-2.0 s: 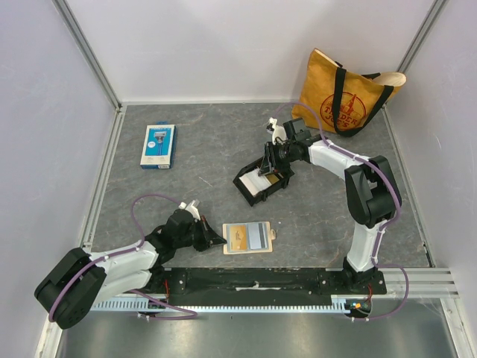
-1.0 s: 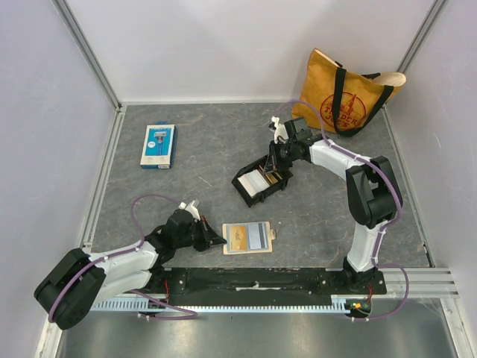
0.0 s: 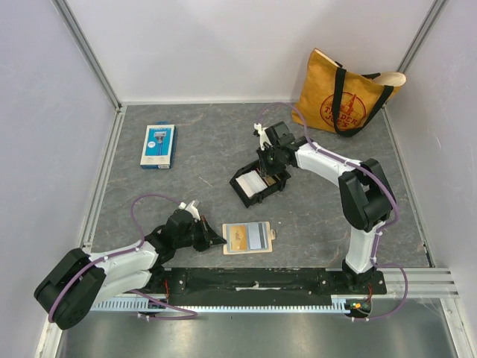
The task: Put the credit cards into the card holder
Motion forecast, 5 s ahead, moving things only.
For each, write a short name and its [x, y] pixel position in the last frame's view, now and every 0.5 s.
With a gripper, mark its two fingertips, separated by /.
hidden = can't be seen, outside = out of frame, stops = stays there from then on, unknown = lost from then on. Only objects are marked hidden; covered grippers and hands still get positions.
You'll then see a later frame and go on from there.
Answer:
gold credit card with black stripe: [268, 177] [267, 175] [269, 165] hidden [238, 231] [231, 233] [227, 235] [226, 236] hidden hidden hidden
robot's right gripper: [262, 176]/[262, 176] [265, 177]/[265, 177] [269, 162]/[269, 162] [257, 173]/[257, 173] [248, 206]/[248, 206] [227, 222]/[227, 222] [228, 225]/[228, 225] [228, 222]/[228, 222] [227, 224]/[227, 224] [228, 227]/[228, 227] [227, 223]/[227, 223]

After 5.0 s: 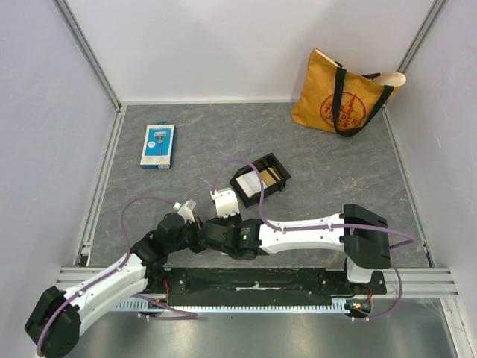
gold credit card with black stripe: hidden hidden hidden hidden hidden [259, 232] [262, 235] [264, 236] [254, 237] [244, 235] [234, 231]
robot's right gripper: [228, 223]/[228, 223] [223, 217]/[223, 217] [226, 219]/[226, 219] [237, 217]/[237, 217] [247, 218]/[247, 218] [256, 227]/[256, 227] [262, 231]/[262, 231] [265, 233]/[265, 233] [257, 233]/[257, 233] [244, 233]/[244, 233] [235, 228]/[235, 228]

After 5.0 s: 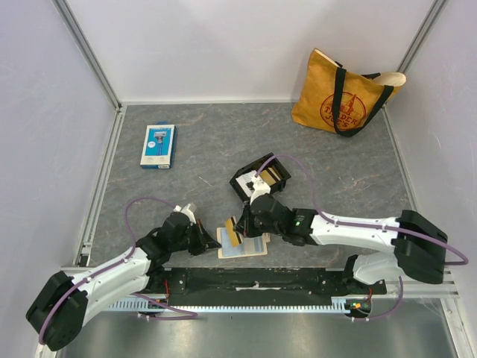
gold credit card with black stripe: [233, 231] [244, 236] [246, 239] [245, 240] [244, 240] [242, 239] [237, 238] [235, 239] [233, 239] [230, 239] [230, 239]
robot's right gripper: [235, 228]/[235, 228] [249, 233]/[249, 233] [248, 235]/[248, 235] [247, 236]/[247, 236] [246, 237]/[246, 237] [244, 236]/[244, 236] [241, 235]/[241, 235] [235, 232]/[247, 234] [235, 235]/[244, 236] [234, 239]/[237, 238] [244, 220]/[258, 218]

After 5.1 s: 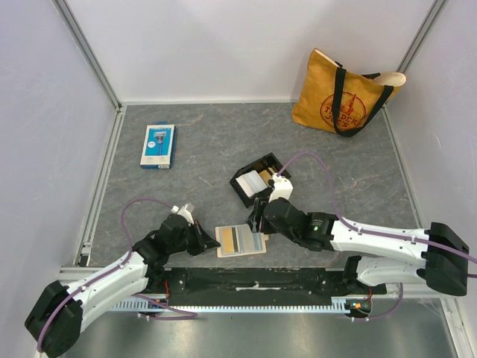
beige card holder: [241, 240] [241, 240] [241, 240] [241, 240] [242, 238] [246, 238] [249, 239] stops
robot's left gripper: [219, 244]/[219, 244] [219, 243]/[219, 243] [219, 244]/[219, 244] [219, 243]/[219, 243] [224, 234]/[224, 234] [235, 234]/[235, 234] [245, 240]/[250, 239] [248, 241]/[252, 240] stops
robot's right gripper: [247, 220]/[261, 218] [260, 228]/[276, 226] [265, 233]/[272, 232] [268, 233]/[268, 233] [260, 233]/[260, 233] [258, 235]/[258, 235] [262, 235]/[262, 235] [263, 231]/[263, 231] [262, 234]/[262, 234] [256, 234]/[256, 234] [251, 237]/[253, 236]

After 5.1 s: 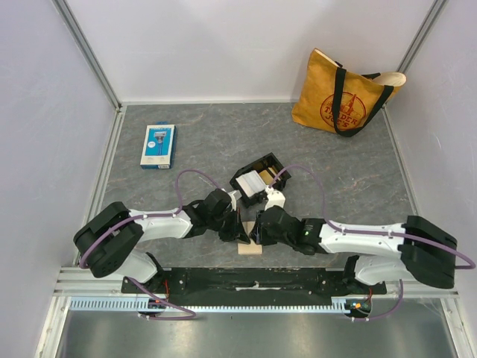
robot's left gripper: [249, 241]/[249, 241] [248, 239]/[248, 239] [247, 229]/[247, 229] [239, 221]/[239, 221] [243, 236]/[243, 236] [248, 239]/[248, 239] stops
robot's right gripper: [250, 235]/[254, 234] [259, 226]/[264, 225] [271, 217]/[274, 216] [277, 220]/[277, 220] [271, 231]/[271, 231] [264, 236]/[264, 236] [265, 235]/[265, 235] [266, 234]/[266, 234] [261, 238]/[261, 238] stops

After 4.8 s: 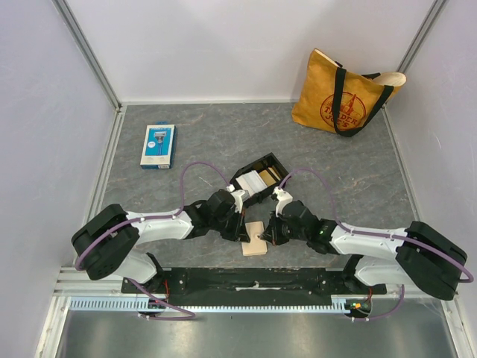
robot's right gripper: [261, 237]/[261, 237] [258, 236]/[258, 236] [257, 233]/[257, 233] [256, 233]/[256, 233] [255, 232]/[255, 232] [254, 231]/[254, 231] [254, 231]/[254, 231] [254, 231]/[254, 231] [254, 231]/[254, 231] [254, 230]/[255, 230] [258, 226]/[271, 223]

